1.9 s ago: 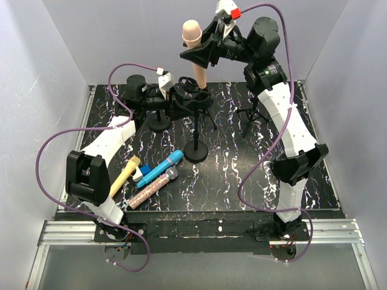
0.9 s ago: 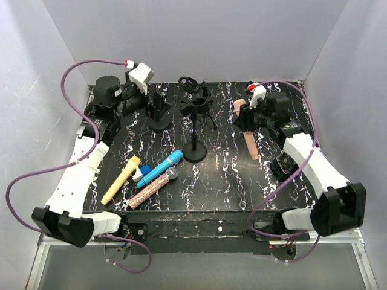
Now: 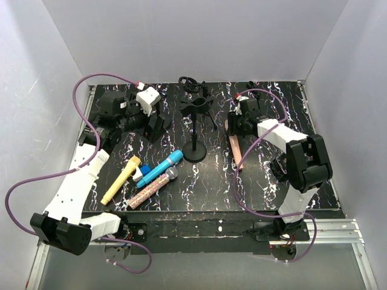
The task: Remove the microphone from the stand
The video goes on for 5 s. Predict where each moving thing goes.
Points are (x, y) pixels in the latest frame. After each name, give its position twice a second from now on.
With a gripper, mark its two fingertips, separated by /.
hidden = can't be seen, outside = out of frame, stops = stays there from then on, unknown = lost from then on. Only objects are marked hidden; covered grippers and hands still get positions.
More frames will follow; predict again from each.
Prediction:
peach microphone: (234, 144) (223, 149) (215, 152) stops
black round-base microphone stand: (195, 130) (195, 130) (195, 130) (195, 130) (195, 130) (199, 131) (204, 130) (205, 129) (203, 130) (202, 132) (203, 133)
robot's left gripper: (149, 115)/(166, 130) (154, 119)/(170, 134) (158, 123)/(171, 139) (159, 127)/(173, 143) (161, 126)/(173, 142) (184, 125)/(192, 139) (202, 131)/(205, 138) (205, 131)/(207, 136) (199, 132)/(203, 136) (204, 132)/(205, 139) (204, 138)/(206, 143)
robot's right gripper: (228, 133)/(238, 132) (222, 136)/(231, 129) (214, 129)/(217, 116) (202, 105)/(203, 88) (189, 113)/(191, 100) (202, 112)/(204, 103) (214, 110)/(217, 102) (216, 107)/(219, 100) (221, 113)/(228, 110) (220, 120)/(224, 114) (219, 116)/(224, 113)

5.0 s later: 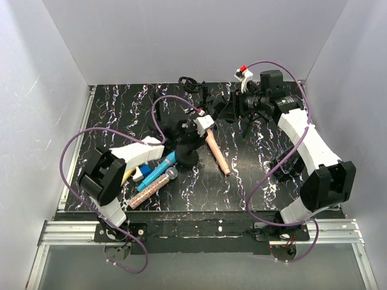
black round-base microphone stand: (203, 134) (204, 134) (202, 132) (202, 131) (203, 132) (203, 131) (206, 126) (205, 129) (204, 132) (207, 126) (207, 125)
robot's left gripper: (203, 138)/(206, 142) (201, 133)/(209, 143) (207, 138)/(208, 141) (202, 126)/(205, 130) (200, 123)/(204, 134) (205, 140)/(205, 143) (203, 126)/(206, 130) (201, 109)/(207, 121) (206, 134)/(207, 140) (207, 127)/(209, 130) (205, 123)/(208, 126)
robot's right gripper: (219, 115)/(224, 113) (221, 113)/(226, 111) (221, 117)/(225, 112) (223, 109)/(229, 110) (223, 113)/(227, 111) (223, 113)/(227, 111) (228, 105)/(234, 108) (225, 110)/(231, 111) (224, 112)/(229, 111) (226, 105)/(232, 106) (227, 102)/(234, 104)

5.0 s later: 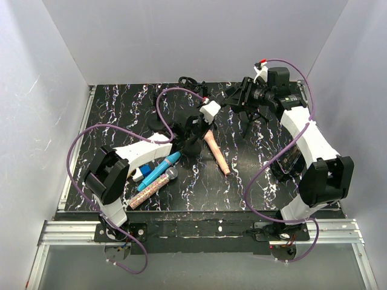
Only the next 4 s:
peach microphone: (216, 152) (223, 149) stops
black round-base microphone stand: (207, 124) (209, 128) (207, 136) (207, 137) (207, 141) (205, 144) (200, 132) (200, 129) (199, 126)
robot's left gripper: (205, 123)/(208, 126) (202, 114)/(212, 124) (190, 80)/(197, 89) (199, 98)/(205, 106) (205, 111)/(209, 116) (202, 119)/(209, 128) (165, 117)/(184, 130) (161, 122)/(180, 134) (145, 120)/(165, 131)
robot's right gripper: (227, 102)/(234, 104) (224, 103)/(231, 102) (206, 118)/(211, 111) (204, 123)/(208, 114) (208, 132)/(212, 124) (208, 143)/(212, 136) (199, 124)/(205, 118) (195, 112)/(202, 106) (224, 99)/(240, 93)

